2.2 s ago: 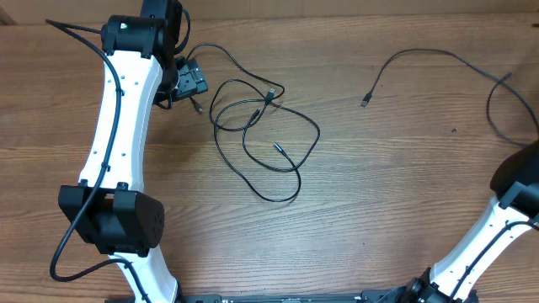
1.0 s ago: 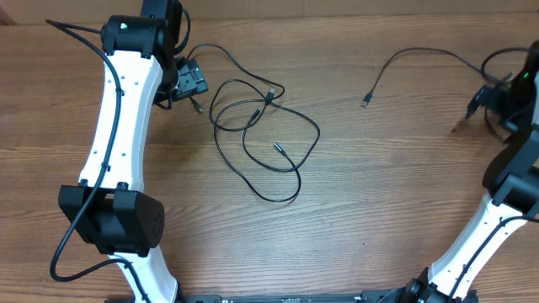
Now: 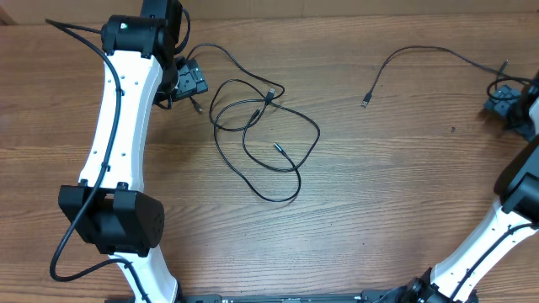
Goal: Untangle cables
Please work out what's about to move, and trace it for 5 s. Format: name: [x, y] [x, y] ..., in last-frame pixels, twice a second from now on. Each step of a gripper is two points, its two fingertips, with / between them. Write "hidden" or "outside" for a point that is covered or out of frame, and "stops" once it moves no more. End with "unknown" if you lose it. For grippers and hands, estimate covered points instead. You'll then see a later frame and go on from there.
long black cable with silver plug: [244, 122] [244, 122] [244, 122] [244, 122] [244, 122] [244, 122] [244, 122] [244, 122] [244, 122] [246, 123] [259, 118]
robot's right gripper: [494, 107]/[525, 131] [516, 91]/outside [502, 80]/[529, 104] [433, 50]/[468, 65] [300, 62]/[333, 75] [254, 101]/[268, 108] [252, 101]/[275, 112] [237, 92]/[266, 110] [261, 88]/[280, 110] [258, 100]/[265, 107] [275, 105]/[275, 105]

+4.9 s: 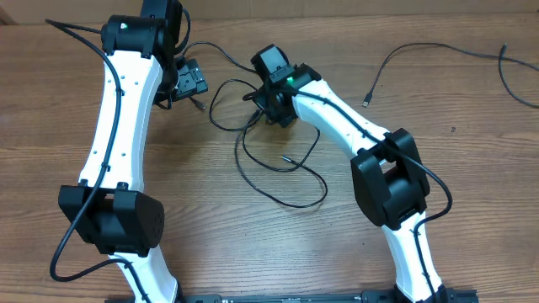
long black cable with silver plug: [254, 125] [276, 93] [387, 63] [378, 88] [368, 113] [412, 111] [433, 105] [404, 92] [437, 106] [465, 143] [454, 134]
short black USB cable: [263, 125] [268, 123] [268, 117] [277, 128] [287, 138] stops
robot's right gripper: [271, 108]/[271, 108] [301, 32]/[301, 32] [461, 17]/[461, 17] [504, 34]/[504, 34] [403, 87]/[403, 87] [461, 92]/[461, 92] [484, 71]/[484, 71] [419, 12]/[419, 12] [525, 61]/[525, 61] outside [471, 53]/[471, 53]

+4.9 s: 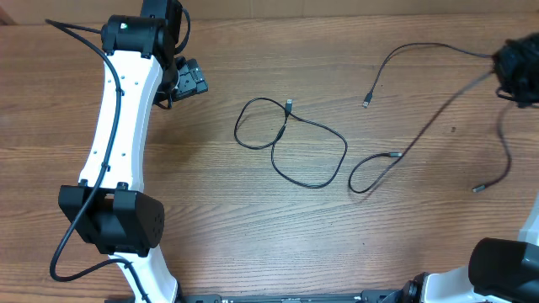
long black cable with silver plug: [455, 135] [453, 133] [451, 131] [463, 133] [479, 140] [486, 149] stops
robot's right gripper: [491, 65]/[491, 65] [466, 41]/[466, 41] [525, 78]/[525, 78] outside outside outside [468, 76]/[493, 102] [337, 96]/[366, 91] [285, 127]/[305, 103] [269, 122]/[285, 92] [280, 110]/[281, 110]

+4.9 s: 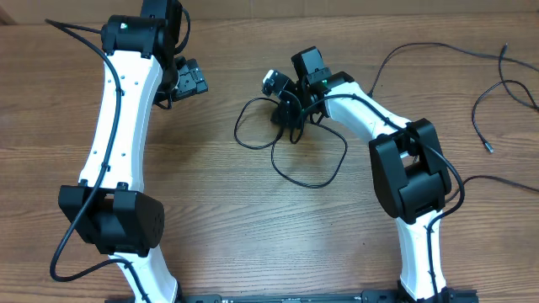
short black USB cable: [289, 141] [296, 144] [324, 114] [408, 181] [467, 172] [482, 173] [490, 167] [497, 167] stops
robot's right gripper: [276, 118]/[283, 105] [300, 112]/[300, 112] [352, 88]/[352, 88] [455, 126]/[455, 126] outside outside outside outside outside [432, 99]/[457, 120] [324, 112]/[357, 114]

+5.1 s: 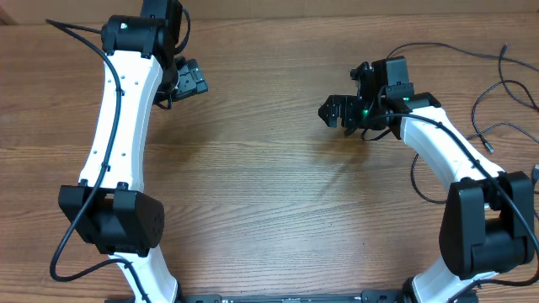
robot's left gripper: [149, 109]/[192, 93] [149, 109]/[192, 93] [149, 109]/[192, 93] [149, 109]/[192, 93] [149, 109]/[192, 93] [152, 109]/[195, 93] [157, 102]/[204, 86] [189, 109]/[243, 105] [165, 109]/[217, 101] [144, 152]/[193, 155] [158, 172]/[203, 178]

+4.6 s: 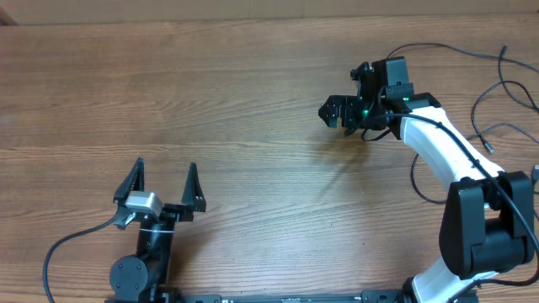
robot's left gripper: [144, 159]/[192, 163] [160, 175]/[204, 181] [155, 175]/[201, 180] stops
robot's right gripper: [322, 112]/[355, 114] [322, 112]/[355, 114] [322, 112]/[355, 114] [322, 112]/[355, 114] [322, 112]/[355, 114] [329, 108]/[364, 106] [352, 136]/[392, 125] [355, 172]/[394, 159] [363, 179]/[405, 166] [388, 170]/[433, 165] [397, 167]/[442, 168]

